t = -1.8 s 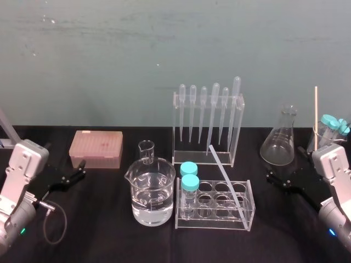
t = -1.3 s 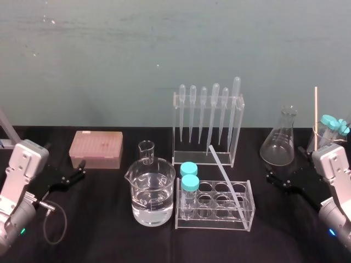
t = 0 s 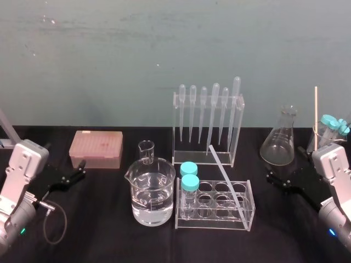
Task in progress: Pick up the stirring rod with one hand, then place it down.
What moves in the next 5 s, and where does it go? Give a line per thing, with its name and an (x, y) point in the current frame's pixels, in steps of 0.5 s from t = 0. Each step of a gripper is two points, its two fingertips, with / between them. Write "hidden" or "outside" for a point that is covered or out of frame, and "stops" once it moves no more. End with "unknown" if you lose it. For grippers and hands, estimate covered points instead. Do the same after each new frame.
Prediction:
translucent white stirring rod: (229, 187) (229, 187) (229, 187) (229, 187) (229, 187) (229, 187) (229, 185) (229, 180) (230, 174) (234, 164) (239, 153)
robot's right gripper: (266, 164)/(296, 149) (271, 152)/(303, 136) (226, 151)/(252, 129) (202, 172)/(220, 155) (201, 173)/(219, 157) (202, 171)/(216, 158) (208, 167)/(213, 162) (211, 166)/(213, 164) (212, 149)/(214, 147) (218, 102)/(220, 100) (233, 120)/(235, 118)

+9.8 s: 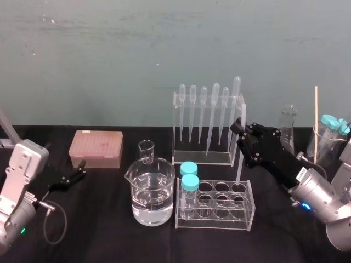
translucent white stirring rod: (241, 145) (240, 144) (241, 155) (242, 166) (239, 173) (236, 180) (233, 184) (230, 186) stops
robot's right gripper: (233, 122)/(235, 120) (231, 122)/(233, 120) (223, 136)/(225, 134) (231, 144)/(232, 142) (232, 144)/(234, 142) (224, 158)/(226, 156) (223, 160)/(224, 158) (220, 161)/(225, 155) (215, 165)/(228, 150) (248, 130)/(272, 115) (271, 165)/(296, 161)

